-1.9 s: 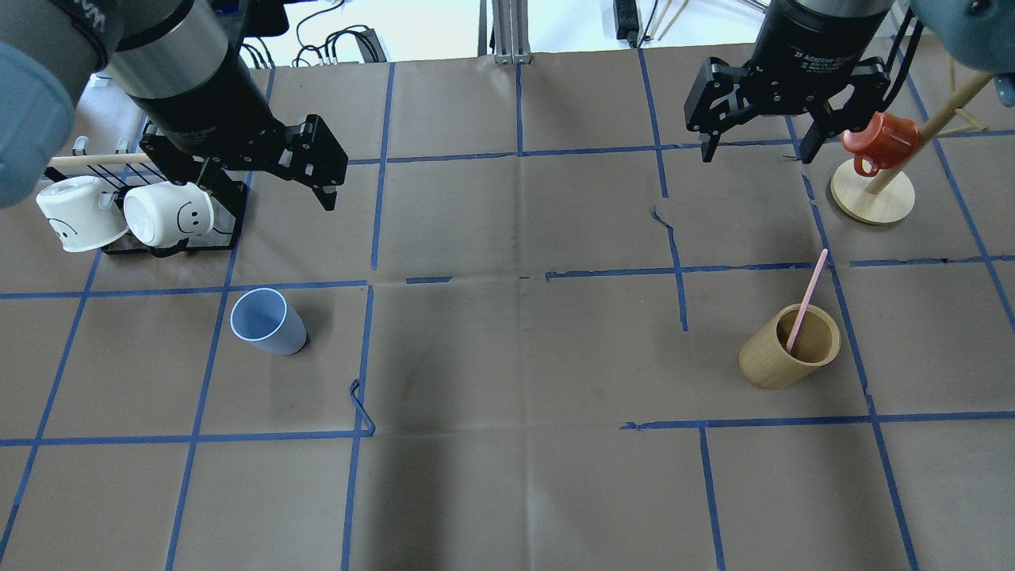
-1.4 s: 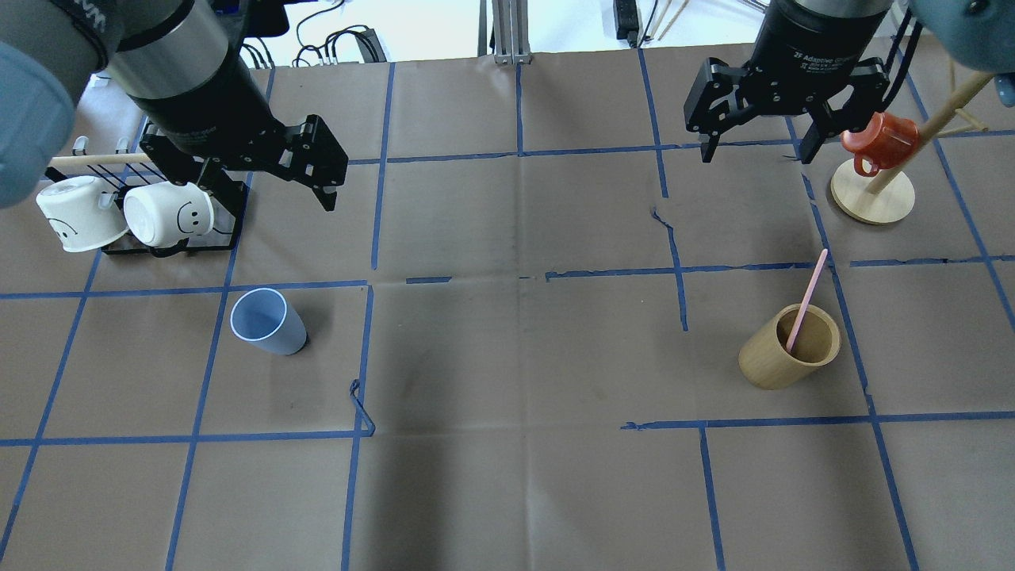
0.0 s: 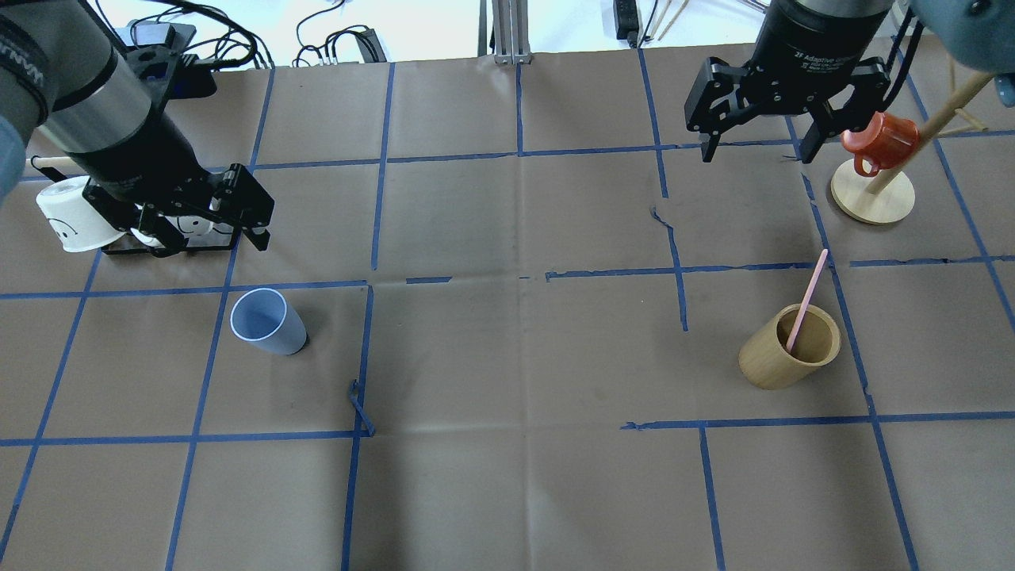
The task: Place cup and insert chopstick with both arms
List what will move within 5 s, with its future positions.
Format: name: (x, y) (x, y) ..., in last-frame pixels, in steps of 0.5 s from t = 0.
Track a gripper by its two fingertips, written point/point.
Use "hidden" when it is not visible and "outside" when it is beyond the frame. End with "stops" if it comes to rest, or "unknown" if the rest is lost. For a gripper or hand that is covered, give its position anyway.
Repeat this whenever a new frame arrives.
blue plastic cup: (268, 322) (268, 322) (268, 322) (268, 322) (268, 322) (273, 318) (299, 296) (373, 278) (457, 262) (508, 254) (514, 255)
pink chopstick: (804, 308) (804, 308) (804, 308) (804, 308) (804, 308) (804, 308) (804, 308) (809, 271) (815, 227) (797, 201) (758, 202)
robot's left gripper: (184, 246)/(263, 243) (201, 290)/(270, 288) (225, 309)/(288, 308) (238, 308)/(299, 307) (254, 312)/(310, 312) (279, 318)/(295, 318) (310, 290)/(312, 290) (431, 255)/(433, 255) (508, 240)/(511, 240) (526, 245)/(529, 244) (508, 244)/(544, 234)
robot's right gripper: (710, 155)/(800, 157) (746, 149)/(835, 148) (803, 156)/(890, 153) (803, 198)/(883, 195) (795, 252)/(869, 251) (788, 272)/(860, 271) (808, 275)/(832, 275) (836, 235)/(841, 235) (864, 156)/(870, 156) (820, 128)/(826, 128) (776, 134)/(781, 134)

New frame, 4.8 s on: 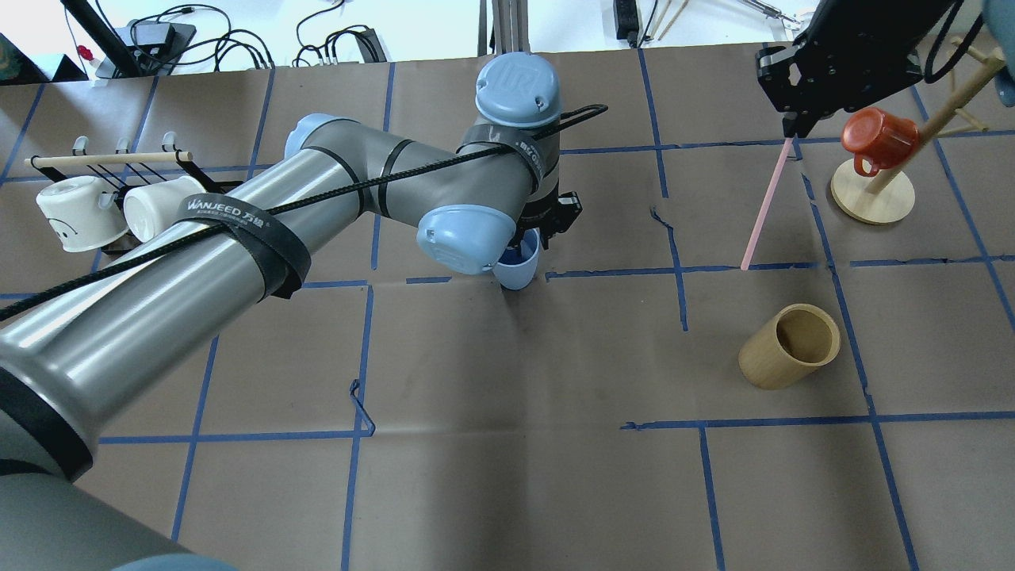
pink chopstick: (768, 200) (743, 206) (735, 209) (702, 205) (615, 175) (550, 175) (514, 186) (517, 203) (521, 215) (530, 219) (530, 219)
robot's left gripper: (517, 248)/(539, 242) (465, 232)/(530, 218) (341, 209)/(420, 208) (269, 192)/(352, 196) (228, 188)/(311, 190) (213, 196)/(299, 196) stops
robot's right gripper: (789, 130)/(795, 130) (764, 137)/(770, 138) (755, 140)/(761, 140) (723, 138)/(728, 139) (630, 105)/(635, 106) (552, 110)/(556, 111) (517, 126)/(521, 126) (520, 148)/(524, 148) (521, 169)/(526, 170) (516, 154)/(560, 157) (552, 138)/(626, 138)

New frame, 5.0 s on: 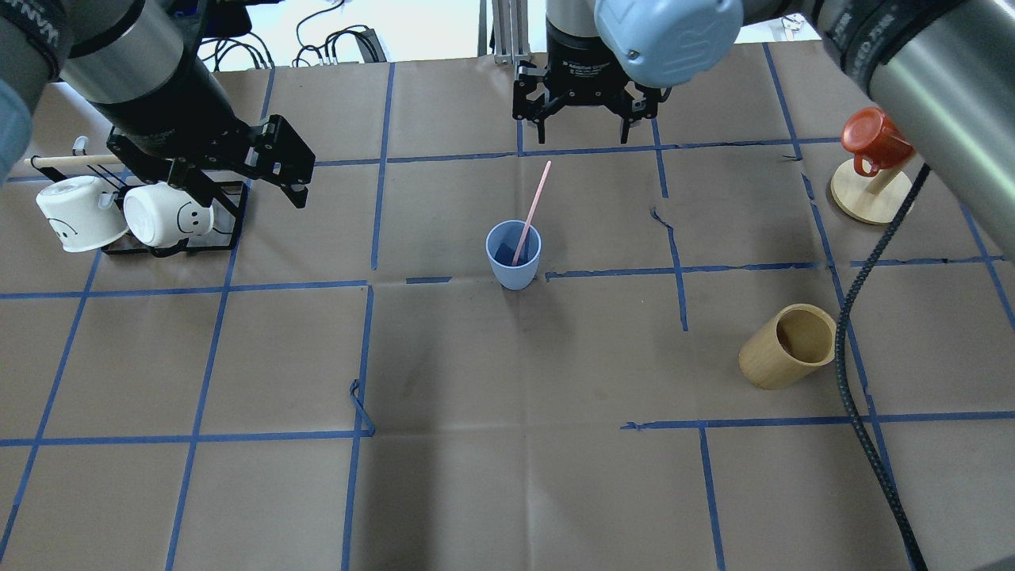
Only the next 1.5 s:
robot's right gripper: (548, 137)/(622, 138) (647, 161)/(729, 158) (709, 197)/(795, 195) (710, 193)/(797, 192)

